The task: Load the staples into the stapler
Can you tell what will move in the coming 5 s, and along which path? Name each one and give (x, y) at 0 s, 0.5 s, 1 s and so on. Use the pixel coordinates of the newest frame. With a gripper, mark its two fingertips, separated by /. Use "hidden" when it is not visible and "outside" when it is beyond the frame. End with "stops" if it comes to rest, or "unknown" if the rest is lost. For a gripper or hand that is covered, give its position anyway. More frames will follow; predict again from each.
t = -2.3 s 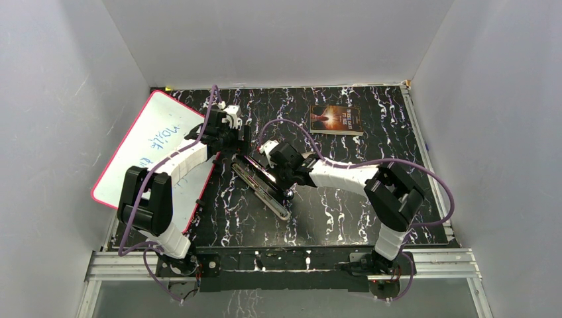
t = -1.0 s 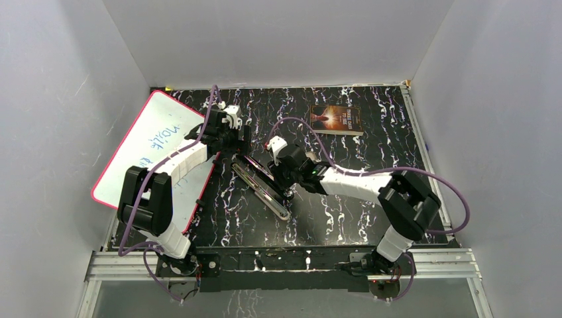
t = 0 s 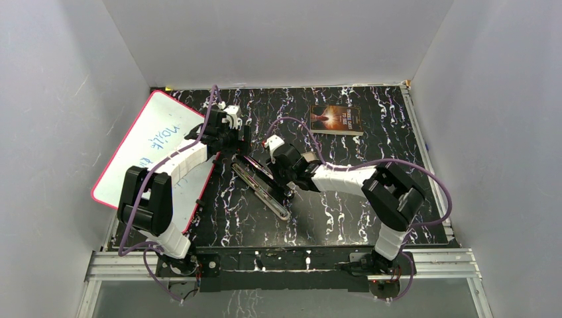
robot's left gripper: (229, 147)/(251, 150) (229, 147)/(251, 150) (229, 147)/(251, 150) (229, 147)/(251, 150) (229, 147)/(251, 150) (229, 147)/(251, 150) (229, 147)/(251, 150) (229, 147)/(251, 150) (229, 147)/(251, 150) (228, 133)/(251, 136) (243, 120)/(252, 136)
robot's right gripper: (274, 176)/(278, 173) (275, 176)/(279, 174) (283, 182)/(286, 179) (287, 175)/(293, 171) (290, 177)/(298, 173) (289, 175)/(297, 170) (291, 173)/(294, 172) (291, 173)/(295, 171) (293, 174)/(295, 173) (295, 156)/(297, 155) (285, 148)/(286, 146)

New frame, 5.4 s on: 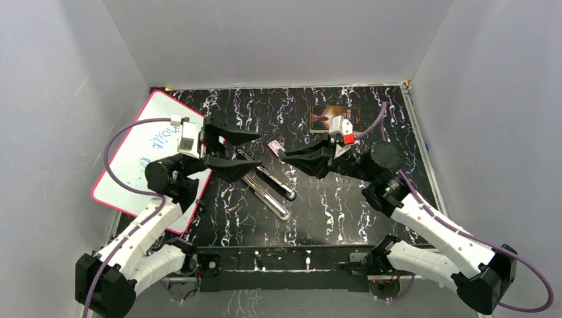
small silver staple strip: (281, 155) (283, 156) (283, 156) (283, 156) (282, 157) (278, 160) (276, 162) hidden hidden hidden (251, 221)
robot's left gripper: (260, 134)/(262, 160) (280, 143)/(279, 169) (283, 147)/(282, 165) (284, 150)/(283, 163) (283, 152)/(283, 156) (282, 156)/(282, 160) (275, 193)/(275, 196) (255, 218)/(255, 221) (256, 219)/(256, 222) (255, 219)/(253, 225) (265, 201)/(265, 213)
robot's right gripper: (283, 156)/(283, 153) (285, 158)/(285, 155) (285, 157)/(285, 154) (283, 157)/(284, 154) (283, 158)/(284, 155) (294, 167)/(298, 150) (314, 135)/(326, 128) (320, 134)/(333, 128) stops

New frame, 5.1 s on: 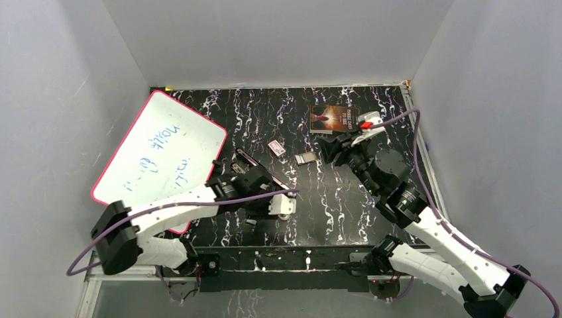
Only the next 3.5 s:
robot's left gripper: (265, 201)/(264, 214) (233, 141)/(251, 151) (227, 133)/(247, 137) stops
robot's right gripper: (318, 136)/(332, 130) (304, 141)/(320, 133) (260, 229)/(266, 212) (259, 238)/(264, 221) (253, 234)/(259, 218) (252, 228)/(256, 218) (251, 225)/(253, 219) (252, 222)/(253, 220)

